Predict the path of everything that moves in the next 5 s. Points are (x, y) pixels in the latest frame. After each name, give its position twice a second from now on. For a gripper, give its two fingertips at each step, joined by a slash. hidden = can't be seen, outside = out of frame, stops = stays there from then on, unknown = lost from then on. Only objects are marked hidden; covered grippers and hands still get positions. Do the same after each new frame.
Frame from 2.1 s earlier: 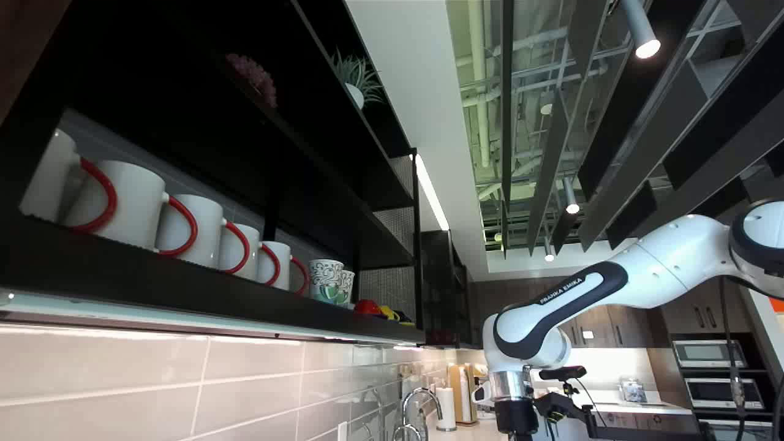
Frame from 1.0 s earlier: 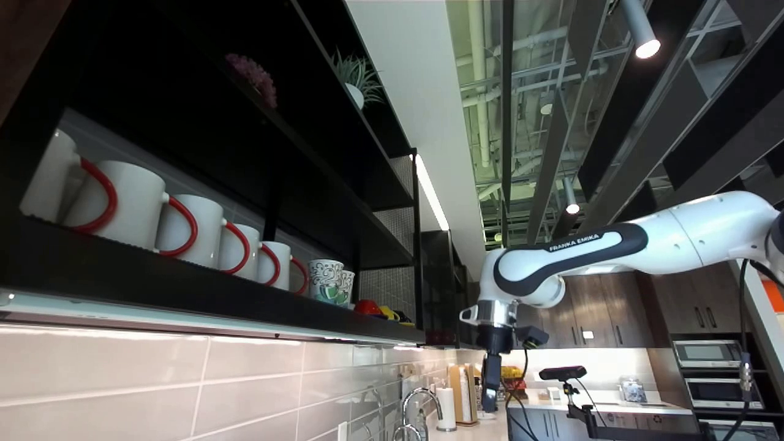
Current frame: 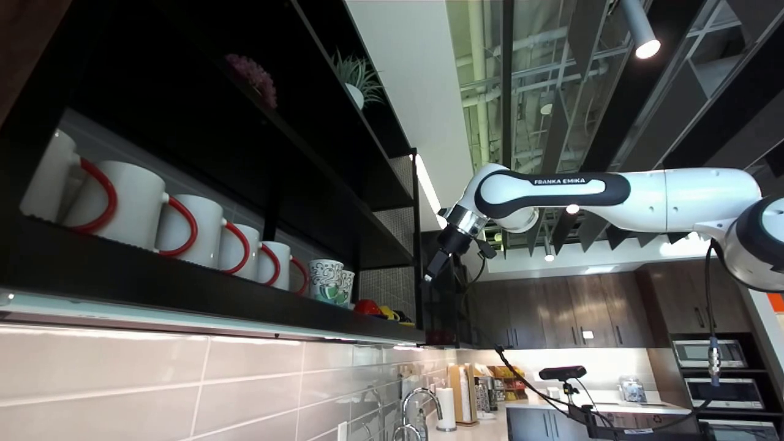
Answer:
gripper: (427, 284)/(422, 289) (430, 293)/(417, 296) (420, 282)/(400, 279) (401, 276)/(380, 268) (389, 274)/(368, 263) (378, 276)/(358, 262) (370, 279)/(350, 266) (367, 283)/(346, 271) (360, 282)/(349, 276) (359, 278)/(358, 278) (360, 275)/(360, 275)

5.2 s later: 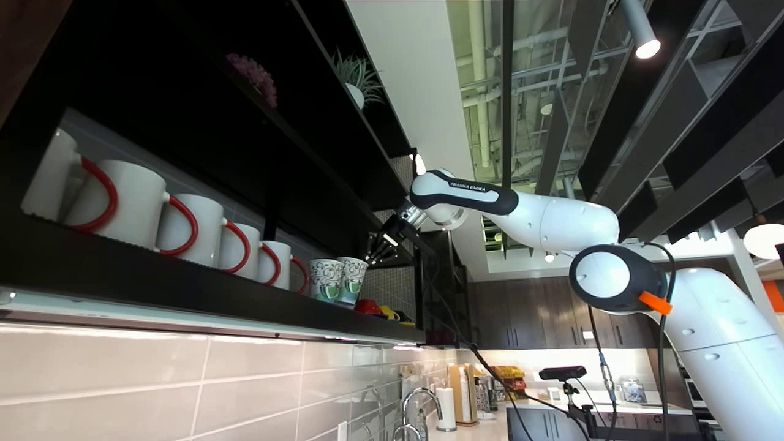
patterned paper cup: (349, 279) (350, 258) (341, 242) (337, 235) (337, 242) (336, 250) (328, 267) (324, 276) stops
gripper: (363, 267)/(363, 267) (366, 246)/(366, 246) (358, 233)/(358, 233) (354, 228)/(353, 227) (351, 236)/(350, 235) (350, 243)/(350, 243) (351, 253)/(344, 245) (369, 265)/(352, 251) (378, 274)/(362, 263) (373, 283)/(365, 277) (364, 289)/(362, 285)

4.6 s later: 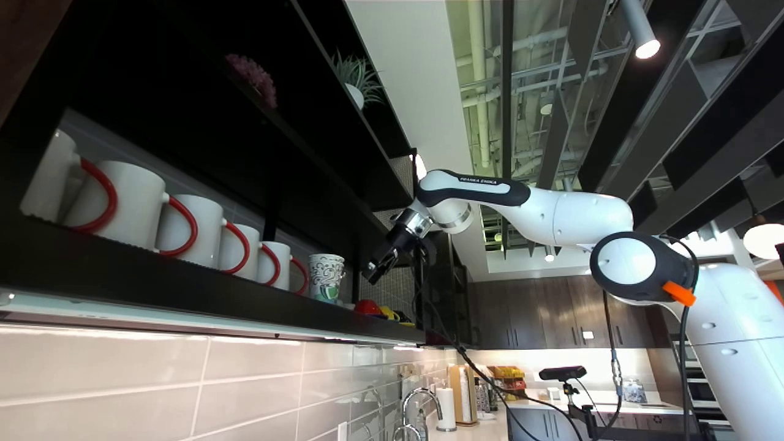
patterned paper cup: (325, 283) (325, 283) (325, 283) (325, 283) (325, 283) (325, 283) (325, 283) (325, 283) (325, 283) (328, 279) (338, 273)
gripper: (372, 284)/(365, 278) (362, 291)/(361, 286) (351, 301)/(354, 299) (344, 301)/(348, 299) (340, 303)/(343, 300) (338, 302)/(340, 297) (334, 305)/(336, 301) (331, 308)/(331, 304) (328, 310)/(328, 308) (329, 307)/(328, 305) (343, 291)/(342, 294)

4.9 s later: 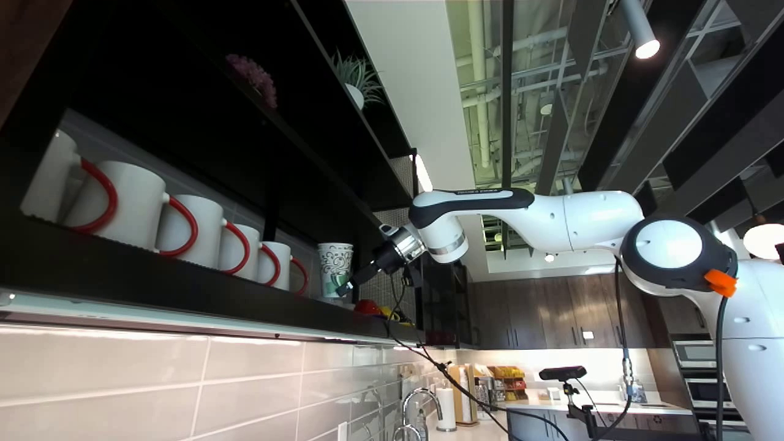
patterned paper cup: (336, 267) (348, 263) (356, 261) (357, 258) (359, 258) (361, 259) (362, 264) (366, 273) (365, 283) (356, 289) (348, 289)
patterned paper cup: (336, 273) (350, 269) (358, 267) (358, 263) (360, 262) (362, 262) (364, 265) (367, 272) (365, 282) (357, 287) (349, 286)
gripper: (341, 293)/(340, 295) (358, 284)/(358, 291) (366, 274)/(370, 287) (366, 269)/(371, 283) (367, 268)/(372, 282) (369, 260)/(377, 276) (366, 253)/(375, 270) (371, 260)/(382, 276) (371, 265)/(382, 281) (358, 270)/(371, 285) (349, 266)/(362, 280)

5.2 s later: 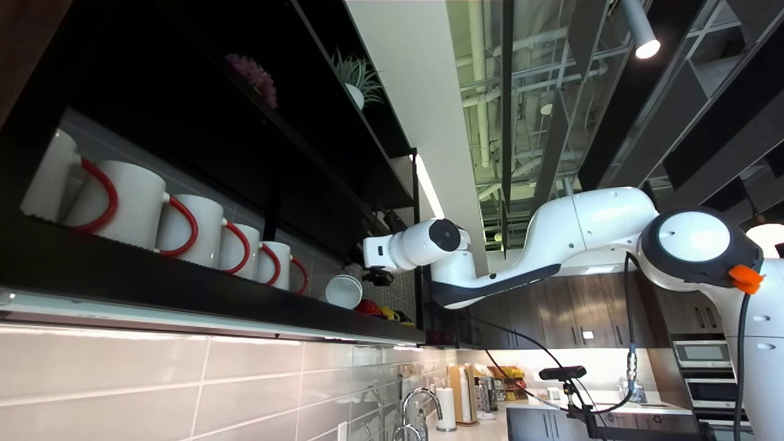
gripper: (347, 263)/(361, 277) (342, 265)/(356, 278) (337, 262)/(351, 275) (331, 261)/(345, 273) (326, 258)/(349, 276) (326, 257)/(349, 277) (343, 253)/(362, 276) (346, 265)/(364, 290) (333, 271)/(353, 296) (345, 262)/(367, 284) (347, 265)/(369, 286)

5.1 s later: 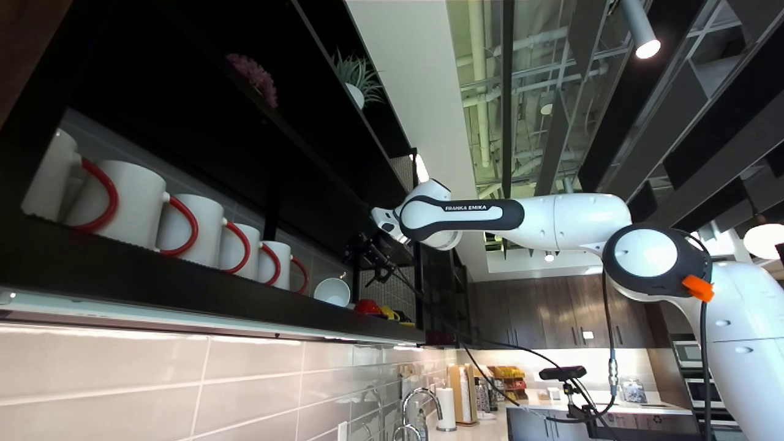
gripper: (345, 264)/(366, 285) (341, 265)/(362, 287) (340, 269)/(361, 290) (342, 270)/(363, 291) (338, 267)/(356, 290) (337, 264)/(352, 287) (336, 257)/(344, 282) (342, 263)/(351, 288) (341, 278)/(357, 302) (344, 285)/(365, 306) (344, 286)/(366, 307)

